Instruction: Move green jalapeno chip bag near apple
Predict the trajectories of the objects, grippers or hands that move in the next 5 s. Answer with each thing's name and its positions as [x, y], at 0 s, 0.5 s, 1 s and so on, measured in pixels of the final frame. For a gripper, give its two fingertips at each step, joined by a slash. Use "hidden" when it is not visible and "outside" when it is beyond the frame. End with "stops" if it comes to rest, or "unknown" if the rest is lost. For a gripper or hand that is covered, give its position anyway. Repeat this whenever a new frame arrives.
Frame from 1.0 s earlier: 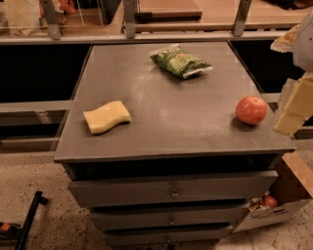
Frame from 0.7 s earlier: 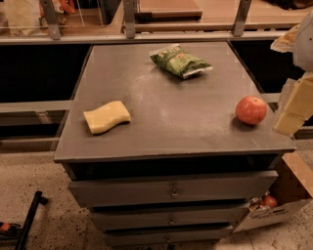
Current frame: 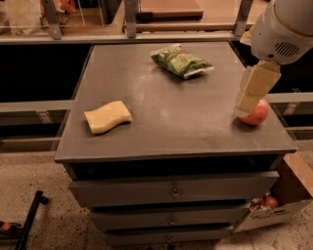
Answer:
green jalapeno chip bag: [180, 62] [180, 62] [180, 62] [180, 62] [180, 62] [180, 62] [180, 62] [179, 61] [174, 59] [176, 57] [183, 55]
robot gripper: [240, 114]/[240, 96] [218, 89]/[217, 74] [206, 72]/[205, 59] [197, 74]/[197, 61] [178, 76]/[180, 63] [169, 74]/[173, 62] [165, 76]/[169, 62] [168, 76]/[174, 59] [173, 73]/[177, 60] [180, 67]/[181, 59] [192, 58]/[192, 51]

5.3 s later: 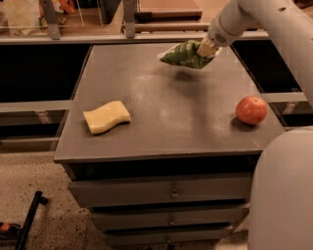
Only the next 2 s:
green jalapeno chip bag: [188, 54] [198, 48] [205, 47] [209, 65] [213, 83]
robot gripper: [200, 53]/[200, 46] [210, 46]/[210, 40] [220, 45]/[218, 38] [220, 51]/[222, 37] [221, 57]/[226, 36]

